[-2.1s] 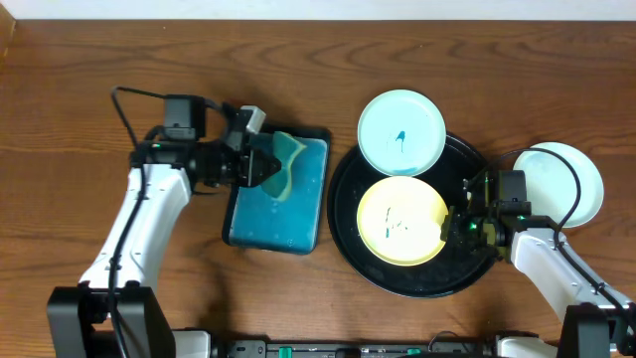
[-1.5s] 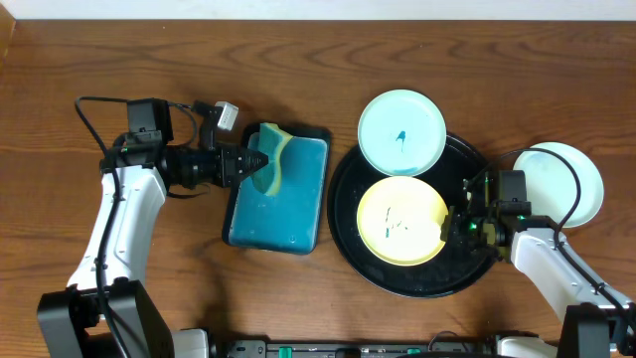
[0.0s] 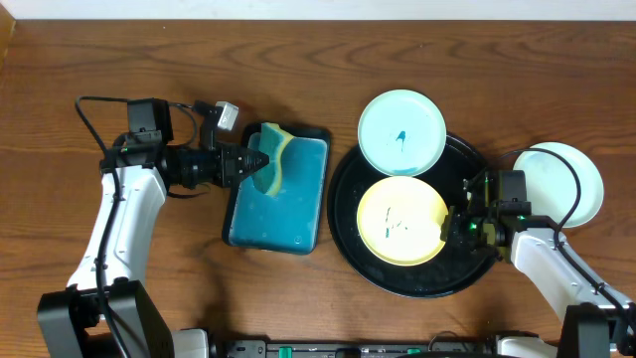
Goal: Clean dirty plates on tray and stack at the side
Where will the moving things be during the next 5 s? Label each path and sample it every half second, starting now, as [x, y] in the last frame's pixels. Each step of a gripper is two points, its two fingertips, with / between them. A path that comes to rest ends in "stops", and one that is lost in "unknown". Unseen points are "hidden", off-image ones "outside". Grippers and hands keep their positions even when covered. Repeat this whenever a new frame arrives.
green and yellow sponge: [271, 159] [265, 166] [298, 173] [334, 186] [385, 221] [376, 223] [376, 237] [367, 218] [367, 232] [372, 218] [336, 211]
yellow plate: [402, 221] [402, 221] [401, 220] [398, 221] [386, 226] [381, 228] stops
pale mint plate: [401, 133] [401, 133] [403, 133] [407, 133] [421, 137] [427, 139] [418, 139] stops
robot's left gripper: [264, 159]/[266, 159] [260, 166]/[261, 166] [259, 176]/[261, 176] [336, 181]/[338, 182] [393, 219]/[395, 220] [369, 220]/[371, 221] [367, 231]/[369, 231] [377, 225]/[379, 226] [359, 227]/[361, 228] [381, 225]/[383, 225] [328, 182]/[330, 183]
robot's right gripper: [444, 228]/[444, 228] [444, 228]/[444, 228] [444, 228]/[444, 228] [436, 230]/[436, 230] [422, 235]/[422, 235] stops

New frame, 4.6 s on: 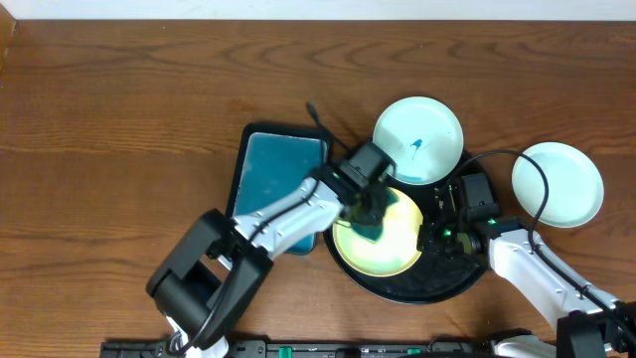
green and yellow sponge: [373, 214] [327, 211] [281, 207] [271, 208] stops
yellow plate: [378, 232] [376, 230] [374, 228] [384, 216] [397, 201] [409, 191] [401, 177] [398, 170] [405, 167] [402, 162] [412, 156]
robot's left gripper: [370, 212]/[372, 212] [308, 179]/[310, 179] [269, 194]/[271, 194] [269, 201]/[271, 201] stops
robot's right gripper: [420, 239]/[420, 239] [420, 236]/[421, 236] [419, 234]/[419, 234] [410, 221]/[410, 221] [444, 200]/[444, 200] [471, 177]/[471, 177] [438, 170]/[438, 170] [433, 165]/[433, 165] [434, 164]/[434, 164] [433, 158]/[433, 158] [459, 162]/[459, 162]

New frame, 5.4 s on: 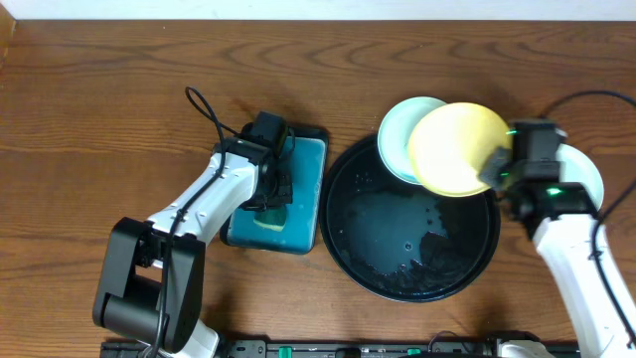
green and yellow sponge: [271, 210] [271, 210] [271, 210] [271, 210] [271, 210] [271, 210] [271, 210] [273, 200] [278, 176] [277, 185] [274, 192]
yellow plate: [460, 149] [546, 172] [551, 177] [557, 183] stops
pale mint plate: [422, 140] [422, 140] [422, 140] [422, 140] [422, 140] [406, 155] [396, 204] [397, 204] [396, 196] stops
robot's left gripper: [269, 201]/[271, 201] [269, 201]/[271, 200] [269, 202]/[271, 201] [269, 202]/[271, 202] [269, 202]/[271, 201] [269, 202]/[271, 201] [269, 202]/[271, 201] [269, 202]/[271, 201] [273, 173]/[275, 173] [273, 185]/[275, 185] [274, 189]/[276, 189]
robot's right gripper: [508, 168]/[508, 168] [571, 210]/[571, 210] [568, 186]/[575, 217] [472, 158]/[491, 168] [444, 163]/[462, 169] [440, 175]/[441, 176] [431, 211]/[439, 214] [437, 204]/[437, 204] stops

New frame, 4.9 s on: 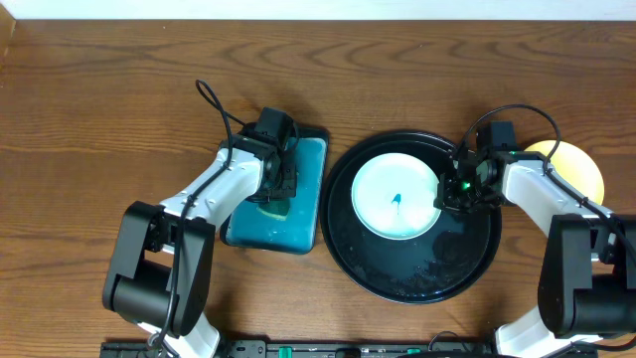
green and yellow sponge: [275, 198] [268, 166] [271, 165] [268, 163] [268, 163] [268, 163] [268, 163] [268, 163] [268, 163] [268, 164] [264, 170]
robot's left gripper: [274, 190]/[276, 190] [265, 166]/[267, 166] [265, 166]/[266, 166] [262, 163]/[263, 163] [262, 163]/[263, 163] [262, 163]/[263, 163] [262, 163]/[263, 163] [262, 163]/[263, 163] [262, 163]/[263, 163] [262, 163]/[263, 163] [254, 169]/[256, 169]

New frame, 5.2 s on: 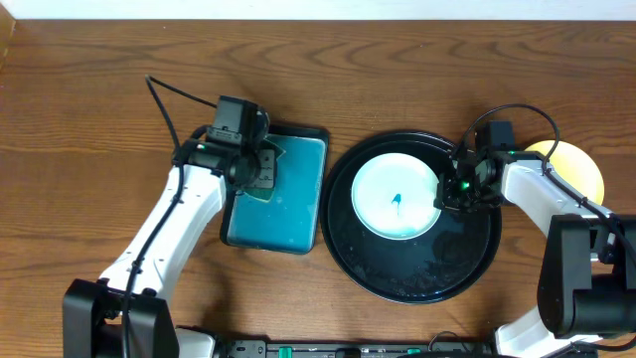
green and yellow sponge: [262, 172] [275, 175] [358, 174] [361, 196] [365, 215] [375, 223] [373, 219] [346, 208] [364, 212] [370, 209] [369, 211]
pale mint plate: [396, 196] [395, 198] [369, 212] stops
robot's left gripper: [258, 170]/[260, 170] [271, 171]/[273, 172] [353, 176]/[355, 176] [369, 209]/[371, 209] [344, 207]/[346, 207] [378, 224]/[380, 225] [371, 217]/[373, 217] [340, 203]/[342, 204] [365, 211]/[366, 211] [373, 208]/[375, 209] [360, 198]/[362, 199]
robot's right gripper: [437, 204]/[437, 204] [434, 203]/[434, 203] [408, 210]/[408, 210] stops

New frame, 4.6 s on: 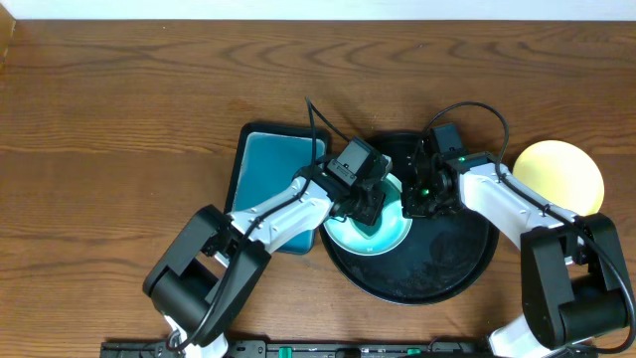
green and yellow sponge: [371, 209] [369, 212] [367, 215] [371, 210] [360, 205] [316, 194] [273, 183] [264, 189] [268, 203] [283, 216] [292, 216]
pale mint plate: [367, 211] [367, 211] [367, 211] [367, 211] [367, 211] [364, 209] [361, 205] [379, 190] [412, 175] [435, 167] [435, 168]
robot's left gripper: [374, 207]/[376, 208] [350, 195]/[352, 195] [354, 206]/[356, 206] [380, 212]/[382, 212] [356, 202]/[358, 203] [329, 192]/[331, 192] [261, 178]/[263, 178] [258, 185]/[260, 184] [263, 198]/[265, 198] [282, 210]/[284, 209] [296, 216]/[298, 216]
robot's right gripper: [408, 211]/[408, 211] [408, 211]/[408, 211] [408, 211]/[408, 211] [408, 212]/[408, 212] [408, 212]/[408, 212] [407, 210]/[407, 210] [398, 201]/[398, 201] [419, 188]/[419, 188] [467, 168]/[467, 168] [483, 164]/[483, 164] [484, 159]/[484, 159]

